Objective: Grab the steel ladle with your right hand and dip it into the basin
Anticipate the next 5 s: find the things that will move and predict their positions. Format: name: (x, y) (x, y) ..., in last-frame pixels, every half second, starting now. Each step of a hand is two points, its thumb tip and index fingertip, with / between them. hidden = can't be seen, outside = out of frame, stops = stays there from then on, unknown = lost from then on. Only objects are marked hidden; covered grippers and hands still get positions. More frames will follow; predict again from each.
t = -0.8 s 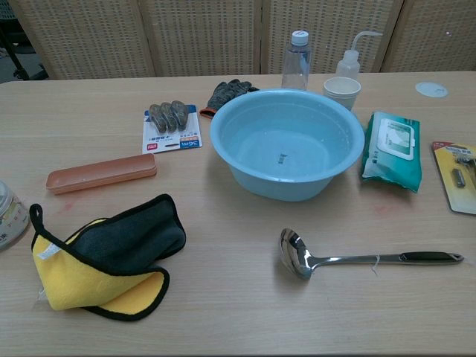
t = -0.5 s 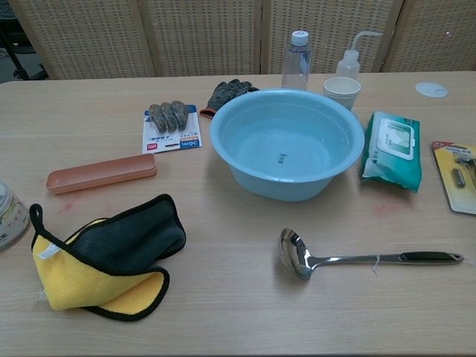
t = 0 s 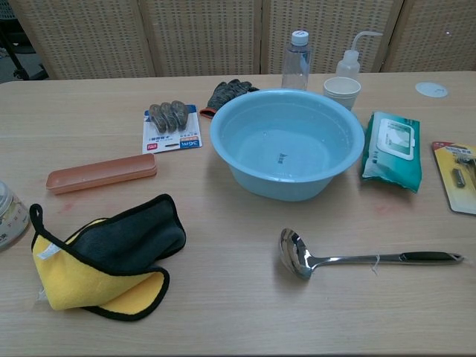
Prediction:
steel ladle: (356, 257) (356, 257) (356, 257) (356, 257) (356, 257) (356, 257) (356, 257) (356, 257) (353, 257) (338, 253) (328, 233)
right robot hand: outside (470, 226)/(423, 146) (428, 249)/(404, 215) (418, 270)/(403, 231) (410, 269)/(400, 238) (414, 270)/(404, 244) (413, 268)/(407, 248) (411, 265)/(408, 251) (411, 262)/(407, 252) (407, 249)/(402, 239) (411, 220)/(404, 206)

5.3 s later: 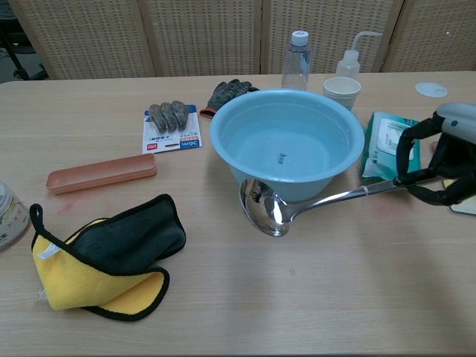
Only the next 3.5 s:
steel ladle: (322, 199) (311, 105) (328, 86) (328, 106) (326, 116) (319, 134) (305, 146) (290, 119)
right robot hand: (409, 189)/(403, 177) (395, 91)/(390, 79) (398, 71)/(396, 60) (388, 89)/(385, 77) (381, 94)/(376, 83) (373, 114)/(367, 103) (365, 125)/(360, 114) (359, 98)/(355, 88)

